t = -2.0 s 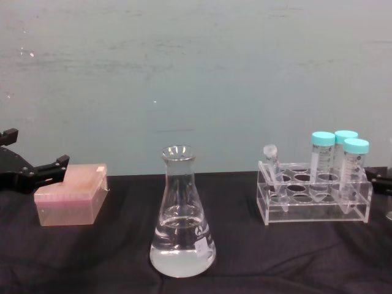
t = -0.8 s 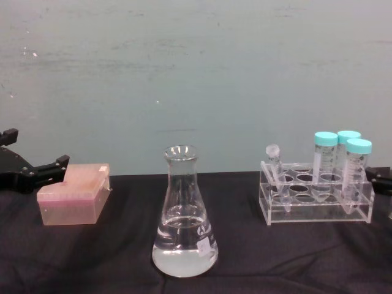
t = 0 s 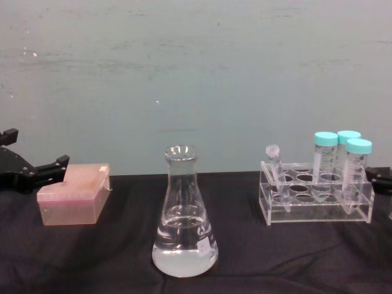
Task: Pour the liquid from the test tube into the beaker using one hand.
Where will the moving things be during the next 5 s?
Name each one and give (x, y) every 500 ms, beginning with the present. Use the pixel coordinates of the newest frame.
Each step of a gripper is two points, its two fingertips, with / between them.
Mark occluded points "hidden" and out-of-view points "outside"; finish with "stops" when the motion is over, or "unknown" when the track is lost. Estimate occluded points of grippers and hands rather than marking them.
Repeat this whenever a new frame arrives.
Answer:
right gripper: (367, 173)/(391, 141) (367, 173)/(391, 141) (367, 173)/(391, 141) (367, 173)/(391, 141) (367, 173)/(391, 141) (358, 170)/(385, 139) (314, 158)/(348, 127) (273, 157)/(307, 125) (255, 164)/(288, 130) (252, 170)/(285, 137) (252, 171)/(282, 141)

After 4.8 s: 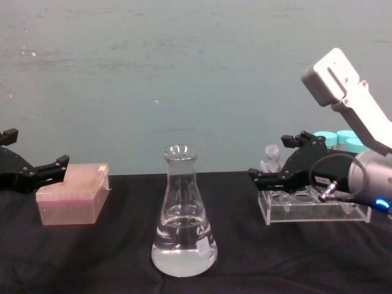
clear uncapped test tube: (279, 178) (279, 178) (279, 178) (279, 178) (279, 178) (279, 177) (282, 168) (281, 155) (277, 137) (261, 121) (238, 120)
right gripper: (251, 173)/(284, 140) (254, 168)/(279, 143) (262, 160)/(274, 149) (262, 159)/(274, 149) (262, 159)/(274, 149) (263, 158)/(275, 148) (266, 149)/(279, 140) (266, 136)/(278, 127) (262, 118)/(275, 109) (245, 102)/(258, 92) (218, 106)/(229, 92)

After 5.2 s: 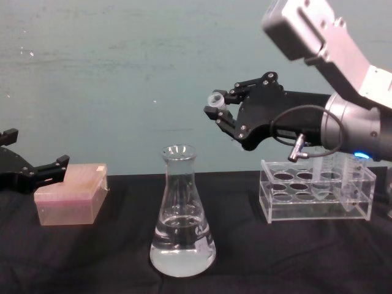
clear uncapped test tube: (228, 122) (224, 121) (221, 118) (218, 114) (218, 109) (219, 105) (217, 106) (215, 106) (213, 106) stops
right gripper: (207, 110)/(217, 95) (199, 116)/(206, 98) (193, 118)/(198, 99) (189, 119)/(192, 100) (189, 116)/(191, 97) (190, 114)/(192, 95) (188, 116)/(189, 97) (186, 117)/(187, 97) (186, 118)/(185, 98) stops

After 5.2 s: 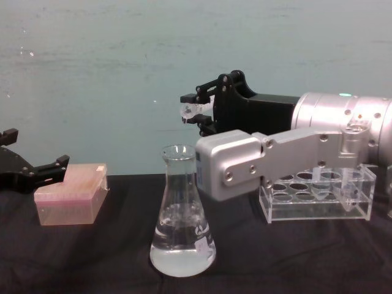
clear uncapped test tube: (211, 105) (210, 105) (209, 106) (208, 107) (209, 107) (240, 90) (278, 102) (289, 124) (292, 135) (288, 145) (285, 155)
right gripper: (184, 119)/(183, 99) (184, 121)/(182, 101) (184, 121)/(181, 102) (184, 123)/(181, 104) (181, 118)/(180, 99) (218, 78)/(227, 63) (264, 79)/(278, 71) (279, 99)/(294, 94) (282, 111)/(296, 105) (278, 121)/(293, 116) (274, 132)/(289, 126)

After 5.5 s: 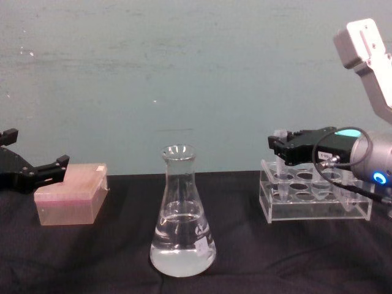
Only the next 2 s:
clear uncapped test tube: (282, 165) (282, 175) (286, 178) (288, 178) (289, 178)
right gripper: (271, 142)/(285, 136) (267, 143)/(286, 134) (259, 145)/(292, 131) (257, 146)/(295, 130) (257, 146)/(296, 130)

